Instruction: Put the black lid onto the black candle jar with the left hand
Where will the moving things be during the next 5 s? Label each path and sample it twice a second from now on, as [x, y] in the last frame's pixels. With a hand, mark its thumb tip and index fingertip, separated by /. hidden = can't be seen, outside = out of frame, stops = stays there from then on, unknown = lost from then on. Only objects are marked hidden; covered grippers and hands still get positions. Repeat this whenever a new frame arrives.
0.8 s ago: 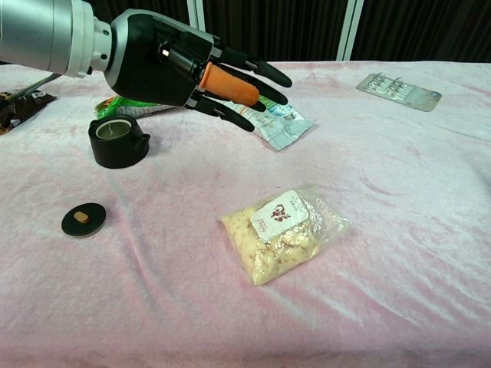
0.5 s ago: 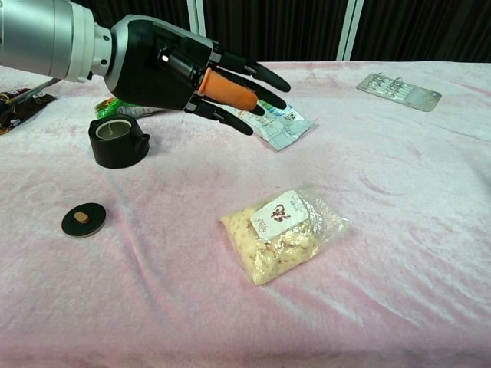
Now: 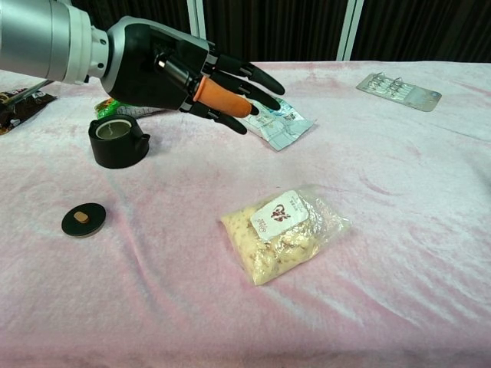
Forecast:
black round lid with wooden knob: [84, 219] [84, 219] [84, 219] [84, 219] [84, 219] [84, 219] [84, 219] [85, 218] [88, 189] [94, 133] [93, 104]
five-fingered robot hand: [249, 110]/[283, 92] [216, 110]/[256, 80] [96, 168]/[139, 131] [60, 200]/[94, 172] [69, 217]/[90, 199] [75, 222]/[88, 209] [78, 223]/[85, 212] [80, 220]/[86, 211] [81, 190]/[88, 181] [86, 132]/[92, 123] [87, 101]/[92, 94]

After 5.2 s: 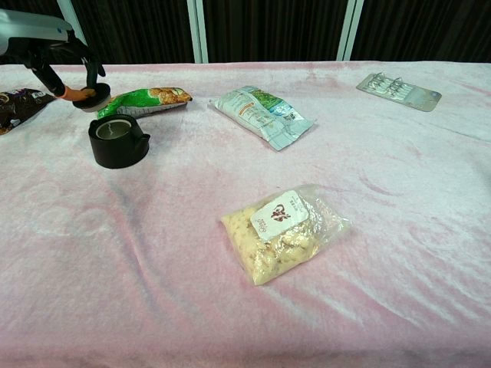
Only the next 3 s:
black round lid with wooden knob: [91, 97] [107, 110] [112, 124] stops
five-fingered robot hand: [86, 95]/[91, 87] [103, 109]/[106, 102] [108, 123]/[112, 117] [108, 125]/[112, 119] [110, 128]/[113, 122] [109, 116]/[115, 93] [110, 97]/[120, 48]

